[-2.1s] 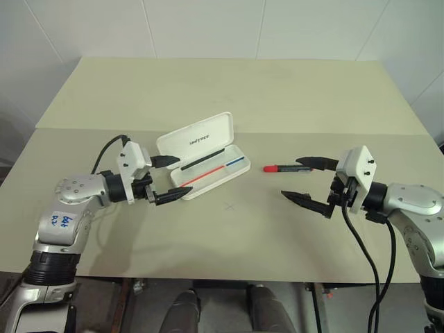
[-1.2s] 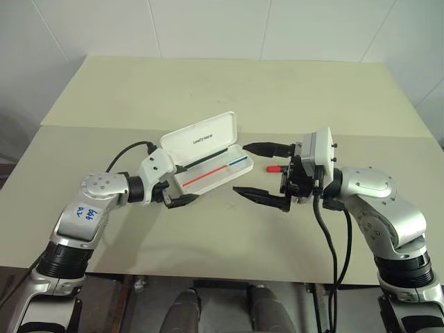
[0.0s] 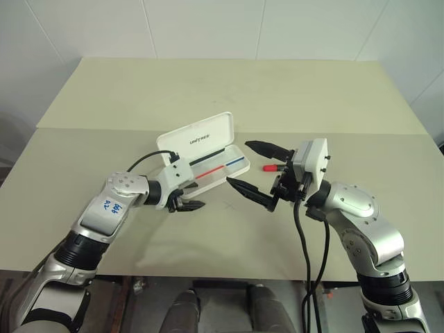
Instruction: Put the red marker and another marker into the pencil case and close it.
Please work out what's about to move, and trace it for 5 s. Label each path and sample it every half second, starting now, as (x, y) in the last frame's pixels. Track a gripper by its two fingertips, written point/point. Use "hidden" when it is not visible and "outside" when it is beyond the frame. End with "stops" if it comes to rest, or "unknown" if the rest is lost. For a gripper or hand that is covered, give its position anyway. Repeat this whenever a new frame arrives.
white pencil case: (204, 157) (205, 157) (210, 163) (218, 178) (228, 186) stops
left gripper: (198, 185)/(205, 204) (198, 189)/(201, 196) (196, 196)/(198, 202) (195, 210)/(196, 216) (201, 216)/(201, 222) (200, 201)/(199, 219) (198, 186)/(197, 217) (198, 170)/(199, 209) (204, 156)/(213, 192) (212, 148)/(223, 184) (216, 148)/(226, 184)
right gripper: (244, 143)/(226, 178) (246, 140)/(227, 175) (256, 147)/(239, 181) (284, 169)/(269, 202) (286, 176)/(272, 212) (285, 174)/(272, 209) (284, 173)/(272, 207) (287, 165)/(280, 199) (292, 153)/(290, 183) (295, 147)/(293, 174) (291, 159)/(290, 178)

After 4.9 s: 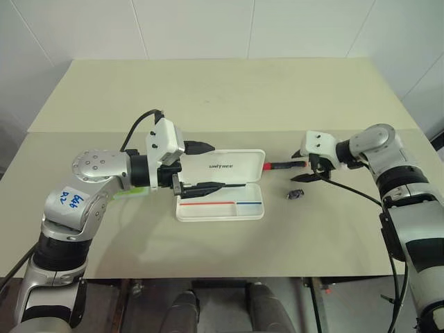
red and black marker: (282, 166) (281, 166) (276, 173) (266, 184) (257, 196) (219, 202) (211, 194) (213, 190) (215, 191) (217, 189) (218, 189)
left gripper: (215, 148)/(225, 184) (218, 148)/(228, 185) (214, 153)/(223, 190) (206, 160)/(213, 197) (197, 168)/(203, 203) (185, 177)/(189, 212) (185, 176)/(189, 212) (188, 176)/(193, 212) (182, 175)/(188, 210) (174, 174)/(183, 207) (146, 170)/(160, 202)
right gripper: (291, 157)/(290, 180) (292, 164)/(291, 171) (286, 170)/(286, 178) (277, 181)/(277, 190) (268, 192)/(268, 203) (231, 197)/(232, 206) (223, 187)/(223, 196) (219, 185)/(221, 202) (248, 166)/(245, 192) (286, 146)/(277, 181) (282, 145)/(273, 184)

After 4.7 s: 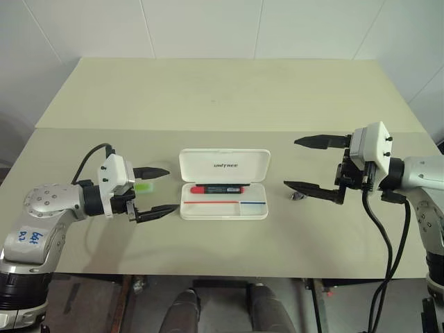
green highlighter: (128, 189) (128, 189) (128, 189) (128, 189) (128, 189) (128, 187) (134, 177) (148, 164) (183, 170) (219, 175) (217, 189)
left gripper: (170, 173)/(180, 205) (131, 168)/(146, 200) (109, 164)/(121, 196) (115, 166)/(121, 196) (126, 172)/(130, 197) (128, 177)/(130, 194) (133, 172)/(136, 184) (146, 159)/(150, 173) (182, 164)/(185, 178) (218, 169)/(219, 183) (215, 183)/(215, 197)
right gripper: (294, 142)/(283, 182) (274, 147)/(266, 186) (263, 146)/(254, 186) (261, 145)/(251, 183) (262, 143)/(250, 182) (262, 142)/(250, 181) (262, 142)/(250, 181) (264, 146)/(251, 185) (275, 156)/(263, 195) (287, 166)/(275, 205) (287, 162)/(273, 200)

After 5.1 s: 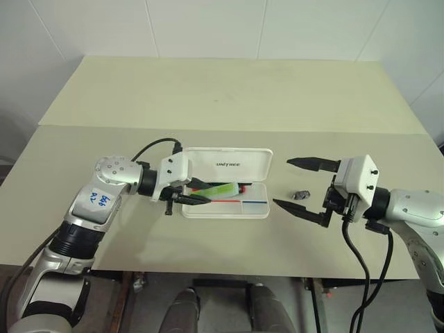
green highlighter: (214, 193) (212, 200) (212, 206) stops
small dark eraser: (300, 195) (300, 195) (300, 195) (300, 195) (300, 195) (300, 195) (300, 195) (293, 190) (296, 189) (269, 198) (253, 204)
left gripper: (212, 187)/(212, 201) (210, 194)/(210, 208) (209, 189)/(209, 217) (210, 183)/(209, 214) (212, 179)/(211, 211) (214, 175)/(214, 208) (214, 171)/(215, 206) (214, 170)/(216, 205) (213, 172)/(214, 206) (211, 177)/(210, 213) (208, 182)/(207, 219)
right gripper: (287, 161)/(273, 200) (283, 160)/(269, 199) (282, 159)/(267, 197) (281, 165)/(269, 201) (285, 169)/(277, 203) (290, 173)/(287, 204) (297, 177)/(298, 204) (295, 186)/(294, 193) (298, 185)/(297, 192) (271, 194)/(270, 202) (255, 200)/(254, 209)

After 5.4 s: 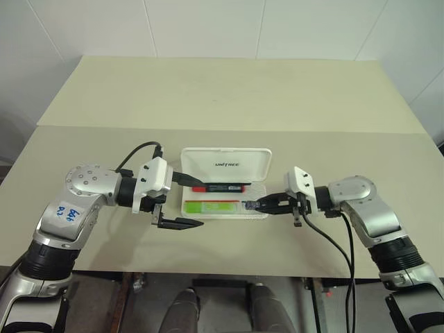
white pencil case: (225, 184) (225, 184) (225, 184) (225, 184) (225, 184) (225, 184) (225, 184) (225, 184) (226, 190) (226, 198) (226, 200)
left gripper: (206, 186)/(204, 223) (205, 186)/(203, 223) (204, 185)/(203, 223) (202, 182)/(202, 219) (200, 180)/(201, 202) (194, 179)/(194, 181) (193, 166)/(194, 169) (193, 154)/(194, 157) (197, 164)/(198, 166) (200, 175)/(200, 177) (210, 205)/(209, 207)
right gripper: (256, 200)/(255, 210) (253, 198)/(254, 218) (262, 185)/(260, 213) (274, 169)/(269, 203) (275, 159)/(266, 196) (265, 161)/(258, 200) (265, 161)/(257, 199) (264, 162)/(257, 198) (264, 161)/(256, 197) (264, 160)/(255, 197) (264, 164)/(254, 200)

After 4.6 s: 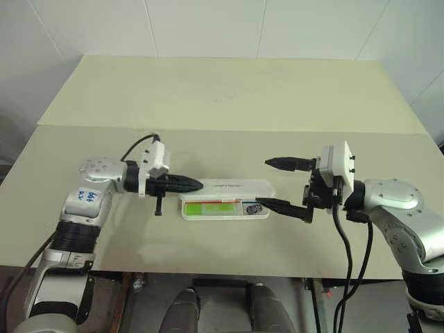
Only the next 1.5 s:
left gripper: (203, 185)/(203, 187) (212, 210)/(211, 212) (220, 198)/(219, 200) (207, 176)/(207, 196)

